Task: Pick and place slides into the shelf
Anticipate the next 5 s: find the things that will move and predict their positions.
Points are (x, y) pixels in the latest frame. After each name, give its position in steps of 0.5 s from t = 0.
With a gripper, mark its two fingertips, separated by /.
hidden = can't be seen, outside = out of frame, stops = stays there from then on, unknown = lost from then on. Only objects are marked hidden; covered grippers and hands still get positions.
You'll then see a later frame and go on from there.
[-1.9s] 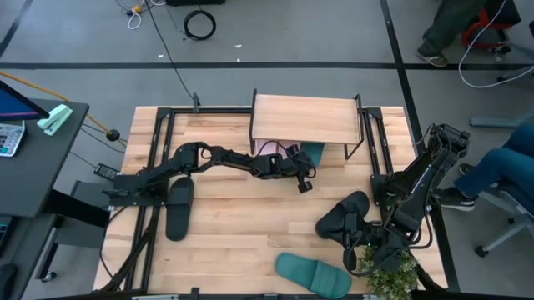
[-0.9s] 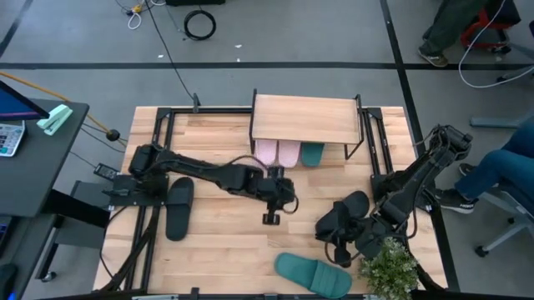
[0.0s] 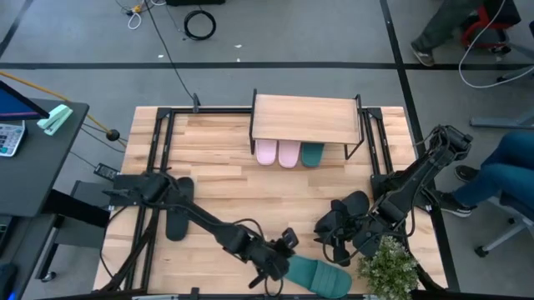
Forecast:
green slide sandal: (313, 275) (313, 275) (313, 275) (313, 275) (313, 275) (313, 275) (313, 275) (312, 275) (312, 274) (306, 269) (295, 257)
robot's left gripper: (295, 254)/(292, 256) (305, 272)/(302, 274) (313, 278)/(307, 281) (317, 275)/(311, 279) (315, 280)/(308, 283) (318, 275)/(311, 278) (315, 256)/(313, 261) (297, 226)/(297, 230) (295, 218)/(296, 223) (296, 211)/(298, 216) (297, 205)/(299, 210)
robot's right gripper: (314, 241)/(314, 233) (307, 224)/(308, 216) (305, 220)/(307, 212) (305, 220)/(307, 212) (305, 220)/(306, 212) (302, 220)/(303, 211) (326, 268)/(322, 258) (329, 288)/(324, 279) (341, 296)/(336, 288) (333, 287)/(328, 281) (314, 266)/(312, 260)

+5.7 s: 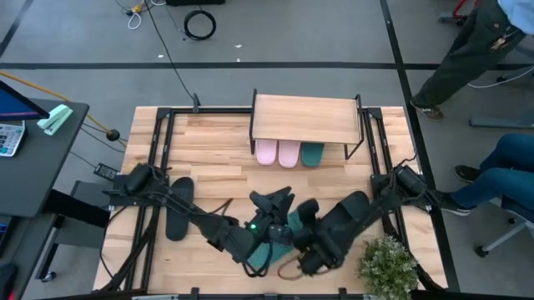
green slide sandal: (278, 239) (278, 239) (279, 239) (279, 239) (283, 235) (287, 223) (286, 223) (285, 222) (284, 217) (285, 208) (302, 206)
robot's left gripper: (291, 187)/(294, 194) (270, 155)/(277, 164) (269, 143)/(277, 152) (269, 134)/(277, 143) stops
robot's right gripper: (299, 212)/(298, 207) (293, 229)/(297, 221) (280, 252)/(283, 244) (281, 255)/(283, 248) (281, 248)/(284, 242) (284, 241)/(286, 234) (286, 235)/(285, 227) (282, 226)/(282, 219) (283, 212)/(283, 206) (281, 198)/(281, 198) (312, 189)/(312, 188)

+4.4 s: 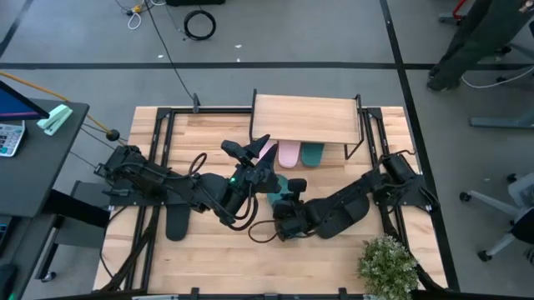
green slide sandal: (283, 206) (297, 208) (316, 195) (325, 183) (328, 175) (330, 167) (330, 168) (329, 173) (325, 182) (325, 181) (327, 176)
robot's right gripper: (281, 196)/(282, 196) (308, 190)/(309, 190) (325, 181)/(326, 181) (335, 170)/(335, 170) (334, 162)/(335, 161) (338, 153)/(339, 150) (334, 157)/(338, 151) (334, 163)/(337, 158) (322, 188)/(324, 184) (324, 191)/(325, 190) (331, 171)/(331, 171)

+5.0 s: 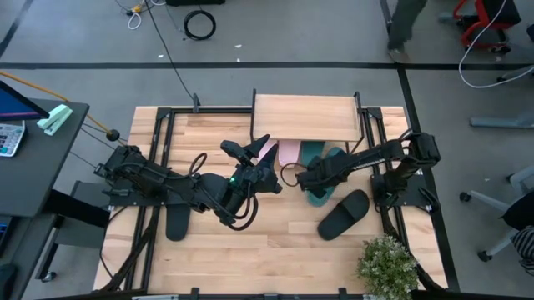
green slide sandal: (327, 176) (328, 171) (329, 171) (329, 171) (329, 171) (329, 171) (329, 171) (330, 169) (331, 165) stops
robot's right gripper: (331, 171)/(331, 171) (334, 160)/(334, 160) (332, 167)/(332, 167) (330, 178)/(333, 173) (326, 175)/(329, 168) (332, 172)/(336, 166) (337, 163)/(341, 157) (339, 155)/(339, 155) (343, 148)/(344, 147) (337, 151)/(340, 144) (337, 165)/(339, 159)

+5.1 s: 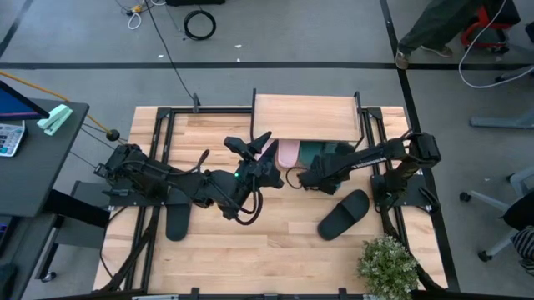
robot's left gripper: (271, 131)/(277, 139) (272, 133)/(277, 139) (272, 133)/(277, 139) (272, 133)/(277, 139) (272, 133)/(277, 139) (272, 144)/(275, 148) (269, 164)/(272, 169) (273, 176)/(275, 180) (266, 173)/(267, 176) (268, 173)/(270, 177) (270, 173)/(272, 177)
robot's right gripper: (337, 166)/(339, 161) (333, 192)/(333, 192) (328, 198)/(328, 198) (332, 191)/(332, 191) (332, 187)/(332, 187) (321, 208)/(321, 208) (316, 213)/(317, 213) (314, 208)/(315, 207) (327, 194)/(330, 187) (330, 182)/(336, 172) (328, 172)/(334, 164)

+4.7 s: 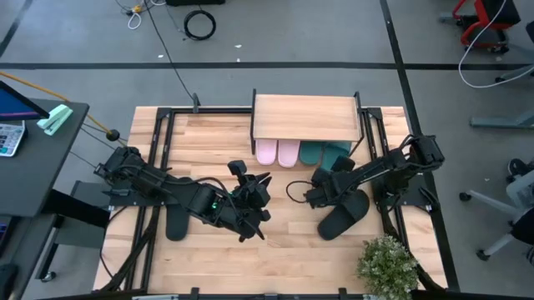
green slide sandal: (335, 156) (335, 155) (335, 153) (335, 152) (335, 151) (335, 149) (334, 149) (334, 151) (332, 162) (326, 183) (323, 188)
robot's right gripper: (329, 176)/(334, 167) (327, 173)/(332, 165) (328, 167)/(334, 158) (331, 158)/(336, 150) (330, 157)/(335, 150) (335, 157)/(341, 149) (334, 151)/(339, 145) (331, 159)/(331, 159) (327, 177)/(327, 177) (313, 202)/(313, 202) (317, 195)/(317, 195)

